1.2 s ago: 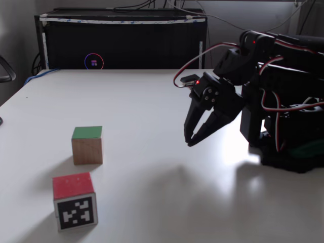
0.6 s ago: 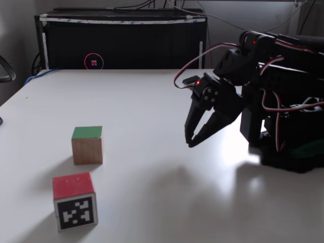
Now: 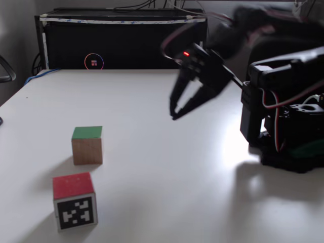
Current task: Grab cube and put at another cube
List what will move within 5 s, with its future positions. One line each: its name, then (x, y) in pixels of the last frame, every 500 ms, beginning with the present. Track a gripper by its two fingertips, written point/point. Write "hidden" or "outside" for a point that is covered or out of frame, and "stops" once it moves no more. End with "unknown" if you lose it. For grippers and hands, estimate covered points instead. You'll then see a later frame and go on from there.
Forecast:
wooden cube with green top: (88, 145) (88, 145) (88, 145) (88, 145) (89, 144) (90, 144) (93, 138) (97, 130) (80, 148) (78, 155) (75, 161)
gripper: (172, 119)/(172, 119) (131, 110)/(89, 95) (115, 119)/(72, 111) (108, 136)/(67, 133) (110, 143)/(72, 142) (107, 147)/(77, 146) (98, 133)/(72, 128) (110, 138)/(76, 131) (94, 155)/(58, 149) (92, 159)/(57, 155) (94, 166)/(55, 165)

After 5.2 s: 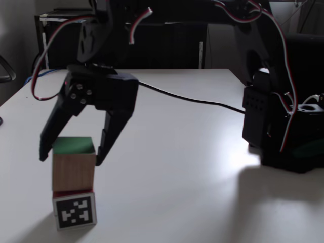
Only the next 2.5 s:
gripper: (95, 165)/(48, 164) (108, 133)/(49, 128) (135, 130)/(122, 123) (156, 150)/(156, 150) (182, 141)/(182, 141) (189, 143)/(189, 143)

